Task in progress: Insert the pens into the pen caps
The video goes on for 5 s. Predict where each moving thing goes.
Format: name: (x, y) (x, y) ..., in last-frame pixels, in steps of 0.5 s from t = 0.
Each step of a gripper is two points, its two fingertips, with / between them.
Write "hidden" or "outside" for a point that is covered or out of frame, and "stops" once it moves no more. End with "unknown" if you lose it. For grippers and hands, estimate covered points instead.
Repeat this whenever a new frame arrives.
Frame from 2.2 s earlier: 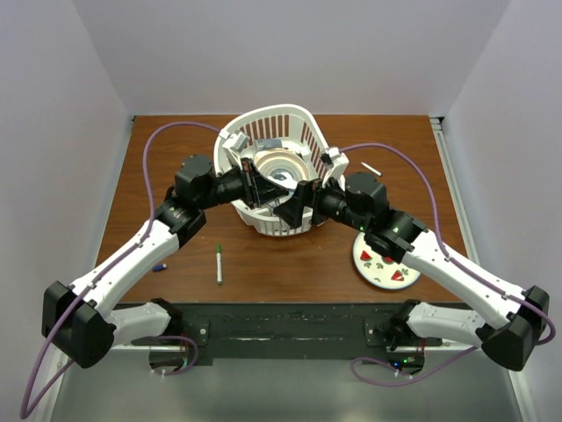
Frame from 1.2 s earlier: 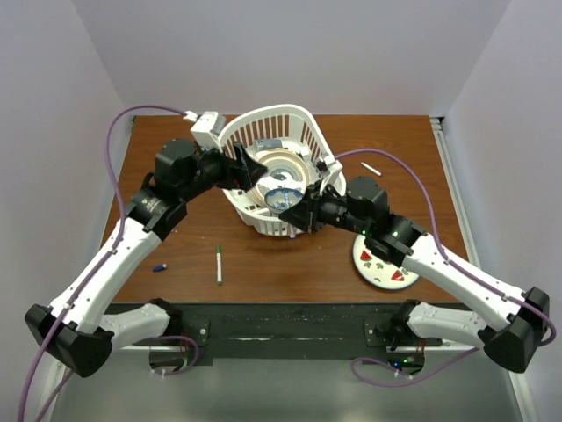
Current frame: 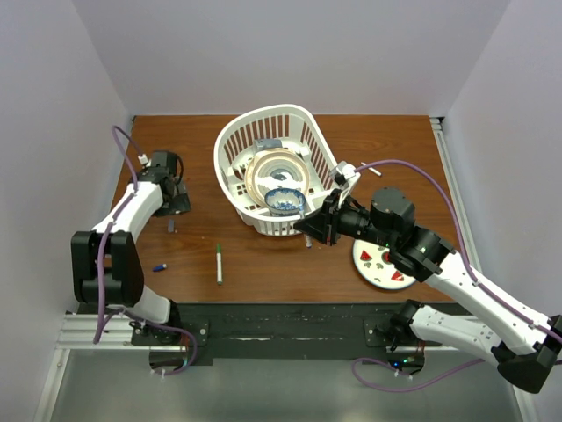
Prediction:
long white pen with light blue tip: (306, 228) (306, 228) (306, 228) (307, 230) (307, 231) (307, 231) (309, 231) (310, 232) (302, 234) (273, 235) (265, 229)
translucent light blue pen cap: (171, 226) (171, 226) (175, 225) (178, 227) (178, 227) (178, 228) (178, 229) (178, 227) (197, 214) (264, 185) (265, 184)
robot's left gripper: (148, 220)/(178, 213) (162, 226)/(181, 220) (170, 221)/(180, 219) (184, 223)/(190, 222) (173, 207)/(181, 202) (174, 224)/(180, 220) (173, 232)/(181, 227) (176, 230)/(176, 230) (192, 208)/(193, 208) (266, 185)/(266, 185) (265, 185)/(265, 186)
robot's right gripper: (295, 224)/(297, 222) (295, 224)/(297, 222) (296, 224)/(297, 223) (297, 226)/(298, 224) (297, 227)/(299, 226) (298, 228)/(299, 227) (300, 229)/(301, 227) (302, 229)/(303, 228) (293, 234)/(295, 232) (261, 238)/(262, 237) (256, 228)/(257, 227)

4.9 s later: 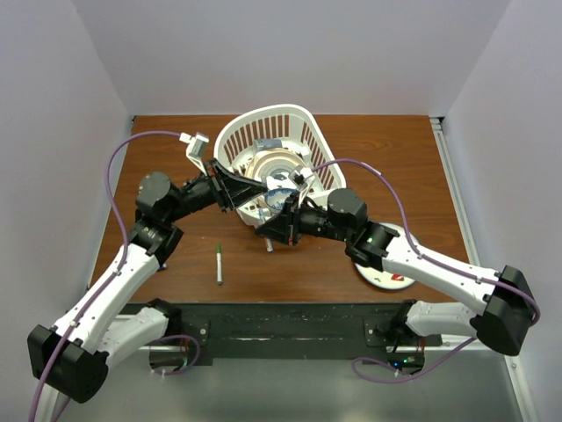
long white pen with light blue tip: (265, 229) (265, 227) (266, 224) (267, 223) (266, 221) (266, 218) (267, 219) (268, 224) stops
translucent light blue pen cap: (265, 185) (263, 182) (262, 182) (259, 183) (260, 187) (261, 192) (262, 194) (263, 200) (262, 204) stops
robot's left gripper: (265, 186)/(265, 186) (262, 183)/(262, 183) (262, 184)/(262, 184) (260, 186)/(261, 186) (262, 192)/(262, 193) (259, 201)/(267, 211) (261, 180)/(269, 192) (268, 185)/(270, 189) (268, 196)/(269, 197) (262, 199)/(262, 200) (263, 197)/(263, 198)
robot's right gripper: (256, 230)/(257, 229) (255, 227)/(256, 226) (257, 224)/(258, 223) (257, 223)/(258, 222) (257, 221)/(258, 220) (256, 211)/(257, 210) (259, 221)/(260, 219) (259, 224)/(260, 222) (259, 227)/(260, 226) (256, 227)/(257, 225) (262, 223)/(263, 222)

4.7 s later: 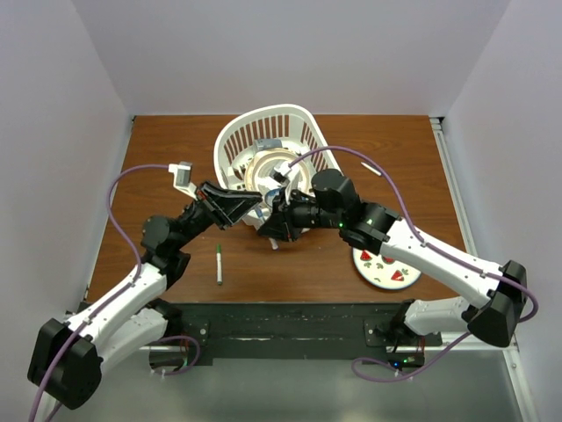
long white pen with light blue tip: (267, 228) (270, 222) (275, 216) (279, 212) (281, 205) (283, 198) (285, 190) (287, 178) (286, 178) (286, 183) (286, 192)
translucent light blue pen cap: (257, 207) (260, 200) (264, 196) (266, 194) (272, 185) (279, 177) (286, 168) (291, 155) (289, 155) (288, 160) (289, 170)
robot's left gripper: (263, 200)/(263, 201) (266, 193)/(266, 194) (269, 188)/(270, 189) (270, 185)/(271, 186) (275, 176)/(276, 176) (295, 168)/(300, 171) (283, 165)/(298, 180) (283, 185)/(294, 200) (290, 191)/(296, 198) (297, 199)/(297, 201) (296, 206)/(297, 208)
robot's right gripper: (259, 227)/(260, 225) (262, 221)/(263, 219) (267, 214)/(268, 213) (266, 202)/(267, 200) (267, 197)/(268, 195) (277, 192)/(278, 190) (277, 183)/(278, 180) (279, 172)/(279, 170) (276, 174)/(276, 172) (275, 179)/(277, 174) (274, 176)/(280, 163)

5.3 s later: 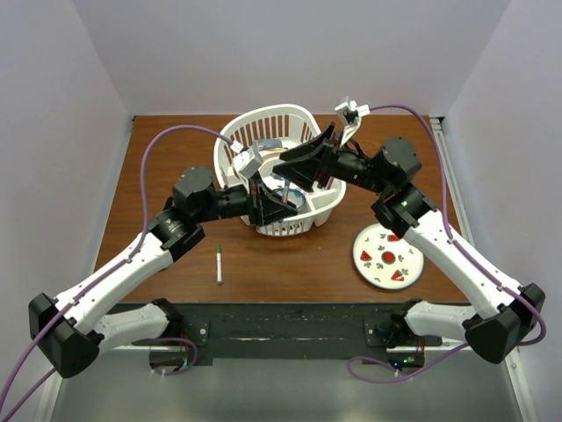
long white pen with light blue tip: (284, 197) (286, 199) (290, 197) (289, 200) (285, 200) (277, 202) (269, 205) (258, 209) (257, 176) (219, 165) (201, 237)
translucent light blue pen cap: (289, 175) (290, 178) (294, 177) (295, 180) (293, 181) (286, 183) (279, 185) (269, 188) (263, 154) (220, 141) hidden
robot's left gripper: (296, 208)/(297, 210) (295, 212)/(296, 214) (297, 210)/(298, 211) (295, 213)/(296, 215) (291, 212)/(292, 213) (283, 212)/(284, 213) (274, 212)/(275, 213) (267, 209)/(268, 210) (266, 172)/(267, 174) (225, 176)/(227, 177) (204, 244)/(206, 243)
robot's right gripper: (274, 168)/(280, 156) (277, 170)/(278, 167) (281, 170)/(282, 168) (284, 174)/(285, 172) (280, 173)/(282, 171) (275, 176)/(277, 174) (268, 177)/(270, 176) (253, 198)/(255, 197) (261, 213)/(262, 211) (276, 254)/(287, 236) (301, 257)/(311, 237)

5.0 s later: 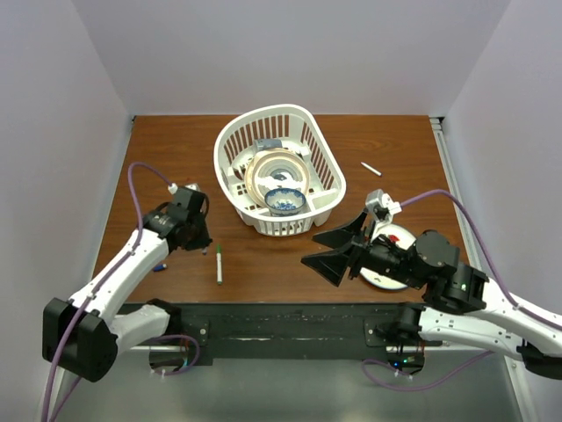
long white pen with light blue tip: (201, 236) (199, 257) (197, 262) (197, 268) stops
robot's left gripper: (204, 244)/(207, 243) (202, 266)/(204, 266) (200, 272)/(203, 271) (197, 277)/(206, 275) (182, 218)/(212, 209) (147, 185)/(177, 169) (189, 203)/(218, 196) (195, 210)/(224, 206) (190, 206)/(220, 202) stops
robot's right gripper: (300, 257)/(311, 237) (312, 258)/(321, 237) (322, 258)/(330, 237) (328, 260)/(335, 240) (324, 262)/(334, 241) (313, 233)/(341, 219) (348, 155)/(380, 155) (363, 163)/(386, 164) (367, 163)/(387, 162) (368, 163)/(384, 162) (371, 169)/(383, 168)

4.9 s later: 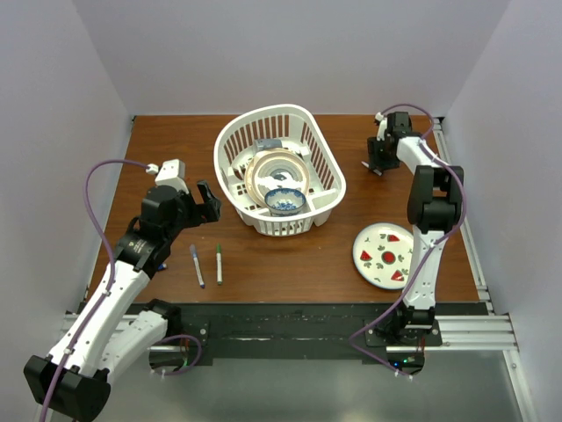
short white pen: (371, 168) (377, 165) (365, 179) (320, 172) (278, 189) (265, 201) (261, 206) (259, 208) (264, 207) (278, 181) (282, 191)
robot's left gripper: (189, 206)/(219, 201) (190, 206)/(219, 202) (192, 206)/(220, 202) (213, 179)/(237, 178) (243, 172)/(258, 174) (253, 176)/(264, 178) (264, 184)/(264, 184) (265, 186)/(266, 186) (241, 191)/(262, 189) (191, 219)/(215, 202) (161, 254)/(169, 232)
robot's right gripper: (370, 169)/(383, 168) (375, 170)/(378, 170) (366, 184)/(368, 184) (334, 160)/(335, 159) (280, 196)/(280, 196) (265, 205)/(266, 205) (262, 208)/(262, 207) (257, 215)/(258, 215) (264, 213)/(265, 212) (281, 193)/(281, 193) (284, 200)/(285, 199)

